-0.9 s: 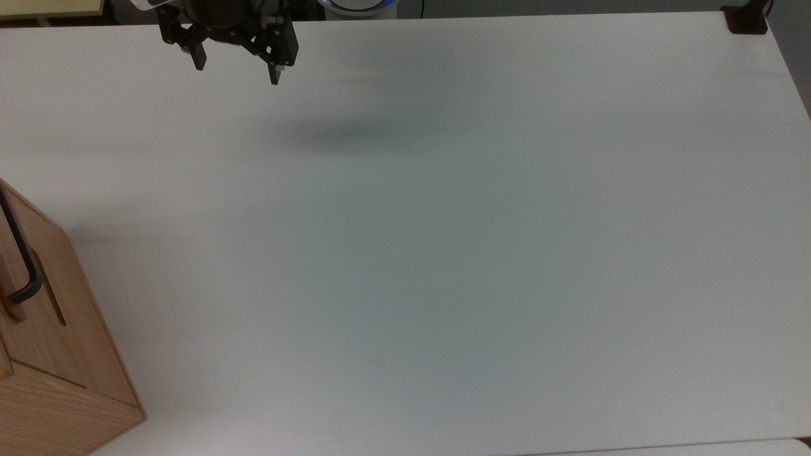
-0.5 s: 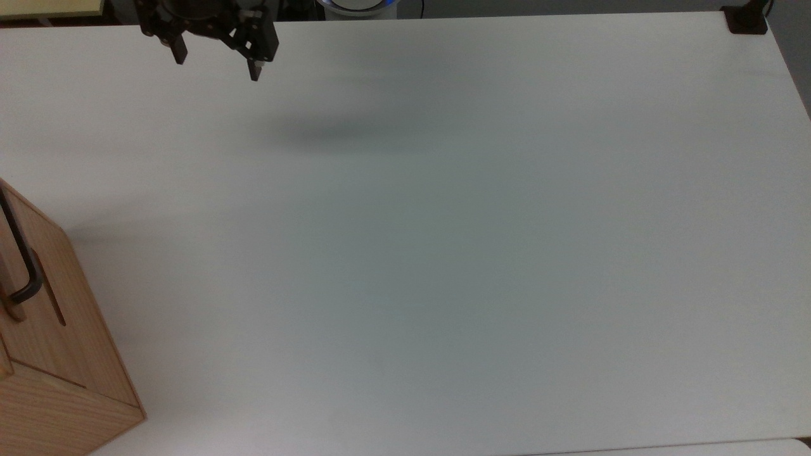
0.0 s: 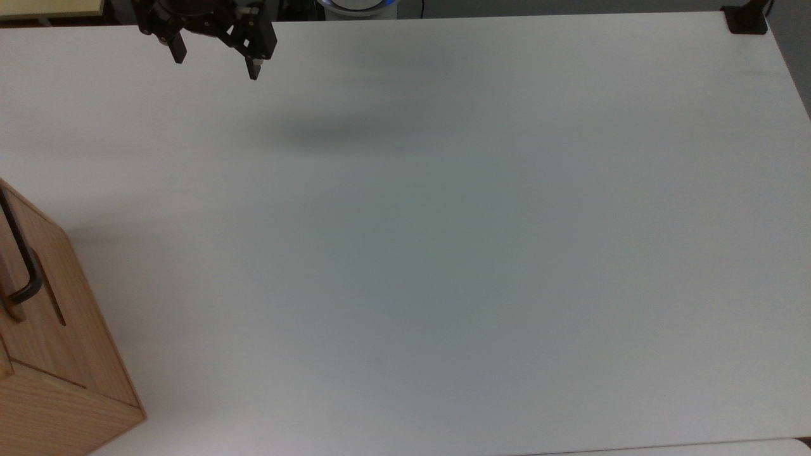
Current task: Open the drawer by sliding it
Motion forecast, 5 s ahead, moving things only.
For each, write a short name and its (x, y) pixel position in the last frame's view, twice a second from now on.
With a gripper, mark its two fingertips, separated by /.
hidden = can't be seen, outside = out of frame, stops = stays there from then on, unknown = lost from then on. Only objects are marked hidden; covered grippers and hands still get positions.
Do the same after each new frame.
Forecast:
wooden drawer with black handle: (23, 304) (23, 304) (23, 304) (23, 304) (23, 304) (23, 304) (23, 304) (23, 304) (26, 302) (36, 275) (84, 236)
gripper: (184, 60)/(252, 75) (190, 86)/(259, 92) (147, 97)/(228, 94) (22, 124)/(120, 137) outside/(40, 209) outside/(41, 226) outside/(52, 233) (0, 238)/(38, 241) (7, 238)/(27, 240) (50, 218)/(68, 220) (165, 168)/(180, 169)

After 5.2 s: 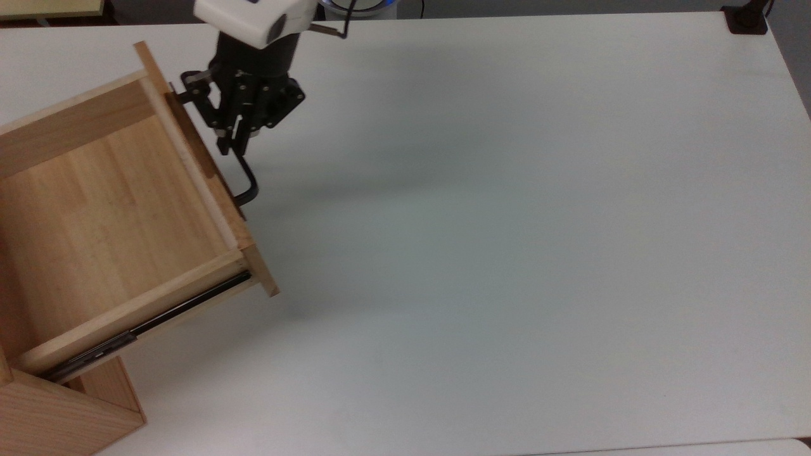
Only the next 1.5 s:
wooden drawer with black handle: (110, 217) (133, 210) stops
gripper: (219, 152)/(231, 152) (251, 145)/(262, 145) (253, 106)/(319, 109) (290, 42)/(363, 50)

